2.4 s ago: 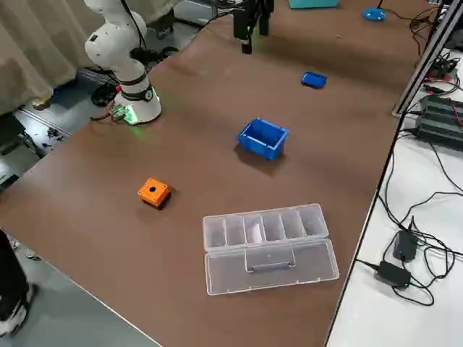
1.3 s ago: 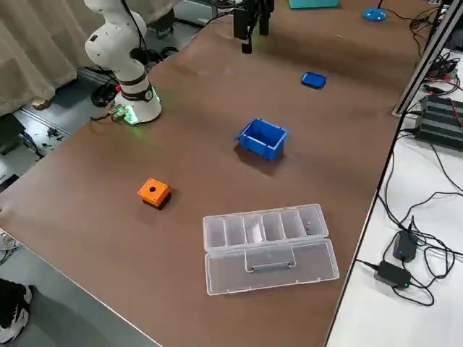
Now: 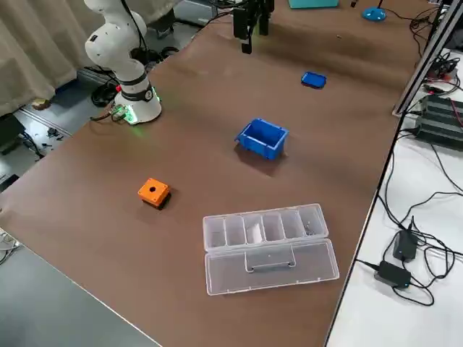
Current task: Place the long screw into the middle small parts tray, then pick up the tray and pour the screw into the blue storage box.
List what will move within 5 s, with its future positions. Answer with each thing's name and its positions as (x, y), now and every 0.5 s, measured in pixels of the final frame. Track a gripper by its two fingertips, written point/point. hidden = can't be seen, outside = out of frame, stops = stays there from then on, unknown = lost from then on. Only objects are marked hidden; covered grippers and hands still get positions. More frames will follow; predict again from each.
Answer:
long screw: (339, 36) (339, 36) (339, 36) (339, 37) (341, 36) (344, 34) (348, 33) (343, 33) (335, 40) (325, 56) (315, 72)
left gripper: (247, 53)/(264, 35) (247, 53)/(264, 35) (247, 53)/(264, 35) (247, 53)/(264, 35) (247, 53)/(264, 35) (247, 53)/(264, 35) (247, 53)/(264, 35) (248, 47)/(265, 29) (252, 43)/(269, 26) (263, 42)/(275, 24) (273, 40)/(282, 23)
right gripper: (352, 7)/(354, 5) (345, 27)/(347, 24) (341, 37)/(343, 34) (339, 38)/(341, 36) (341, 37)/(342, 35) (344, 35)/(345, 33) (348, 33)/(349, 32) (343, 34)/(344, 32) (335, 40)/(337, 39) (325, 57)/(327, 55) (315, 73)/(317, 71)

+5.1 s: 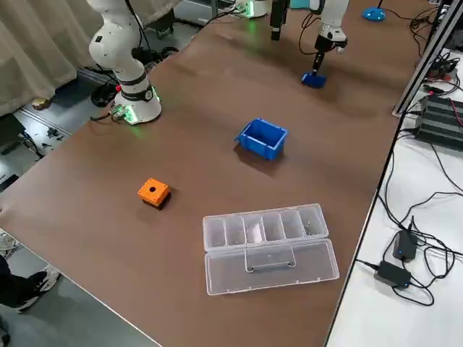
left gripper: (275, 40)/(283, 23) (282, 43)/(289, 31) (289, 47)/(295, 38) (294, 56)/(299, 49) (298, 69)/(303, 61) (302, 81)/(306, 73) (304, 86)/(308, 78) (305, 86)/(308, 79) (306, 86)/(308, 80) (307, 85)/(308, 80) (309, 82)/(311, 78)
right gripper: (313, 76)/(315, 74) (323, 61)/(325, 58) (333, 45)/(335, 42) outside outside outside outside outside outside outside outside

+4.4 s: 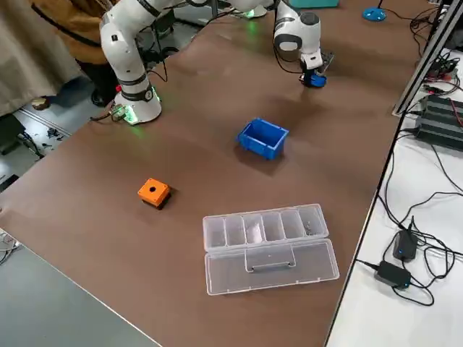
small blue parts tray: (314, 80) (317, 78) (321, 75) (321, 77) (319, 82) (297, 105) (283, 115) (271, 122) (260, 129) stops
left gripper: (306, 85)/(307, 81) (309, 82)/(310, 78) (311, 79)/(313, 76) (311, 82)/(313, 79) (309, 90)/(311, 85) (291, 116)/(292, 111) (280, 124)/(281, 120) (271, 129)/(272, 124) (262, 133)/(263, 129) (261, 131)/(262, 128) (262, 129)/(263, 125)

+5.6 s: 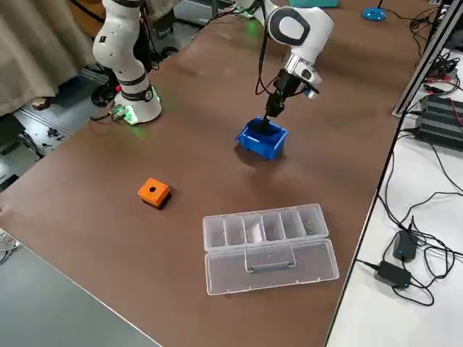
small blue parts tray: (263, 127) (264, 122) (270, 113) (278, 104) (287, 94) (300, 83) (314, 72) (314, 75) (312, 82) stops
left gripper: (263, 125)/(265, 121) (265, 117)/(267, 114) (270, 109)/(272, 105) (276, 100)/(278, 97) (284, 93)/(285, 89) (294, 86)/(295, 82) (303, 79)/(305, 76) (304, 82)/(306, 78) (302, 87)/(305, 83) (302, 82)/(305, 76) (301, 77)/(305, 70)

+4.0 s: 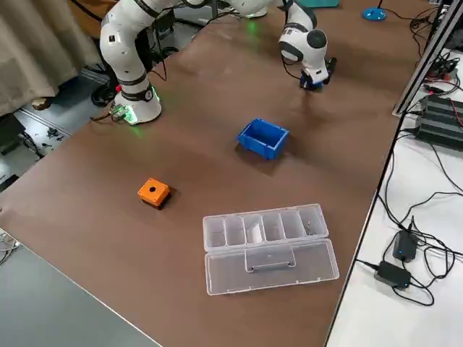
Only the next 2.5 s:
left gripper: (302, 87)/(305, 83) (302, 82)/(305, 76) (301, 77)/(305, 70) (295, 71)/(300, 62) (267, 65)/(279, 51) (245, 61)/(261, 43)

